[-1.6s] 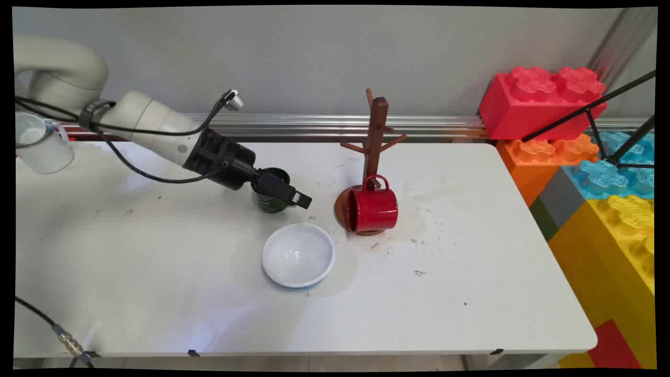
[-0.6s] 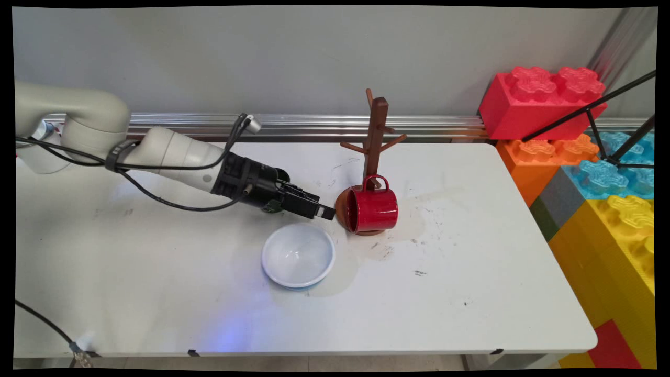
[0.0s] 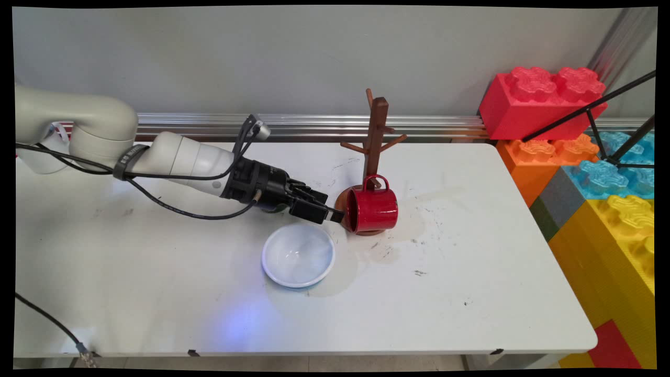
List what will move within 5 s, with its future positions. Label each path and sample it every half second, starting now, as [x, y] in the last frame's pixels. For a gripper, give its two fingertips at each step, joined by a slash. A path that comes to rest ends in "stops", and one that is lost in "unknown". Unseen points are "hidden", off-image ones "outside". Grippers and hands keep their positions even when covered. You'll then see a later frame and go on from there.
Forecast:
robot gripper: [342, 218]/[337, 207] [347, 220]/[342, 207] [352, 221]/[348, 207] [357, 223]/[353, 206] [365, 224]/[361, 207] [372, 224]/[366, 208] [374, 219]/[371, 213] [371, 215]/[369, 211] [370, 214]/[368, 210] [374, 214]/[373, 209] [378, 218]/[377, 213]

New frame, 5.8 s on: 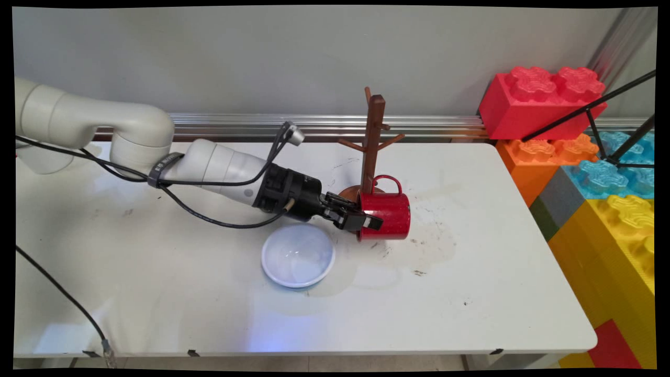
red mug: [383, 213] [380, 209] [375, 204] [356, 205] [336, 207] [315, 208] [287, 207] [258, 201] [241, 203] [234, 206] [232, 212]
robot gripper: [381, 224]/[380, 219] [378, 221]/[377, 216] [372, 217]/[371, 212] [351, 219]/[351, 214] [327, 223]/[329, 217] [304, 225]/[306, 220] [274, 224]/[276, 219] [245, 218]/[247, 214] [229, 221]/[231, 217] [223, 225]/[225, 221] [223, 230]/[225, 226]

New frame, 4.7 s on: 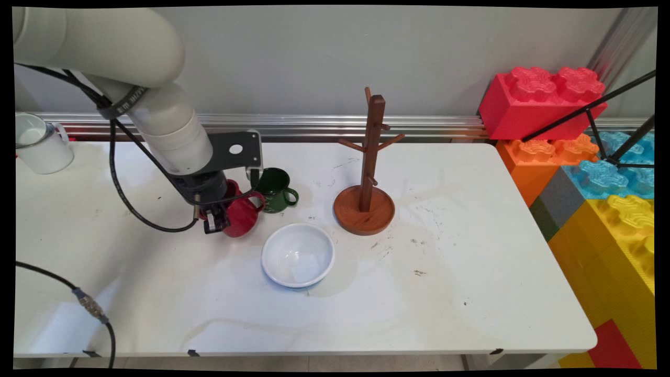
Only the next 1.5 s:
red mug: [232, 207] [232, 214] [234, 221] [238, 223]
robot gripper: [223, 226]/[225, 222] [223, 232]/[225, 228] [228, 239]/[230, 235] [237, 249]/[235, 226]

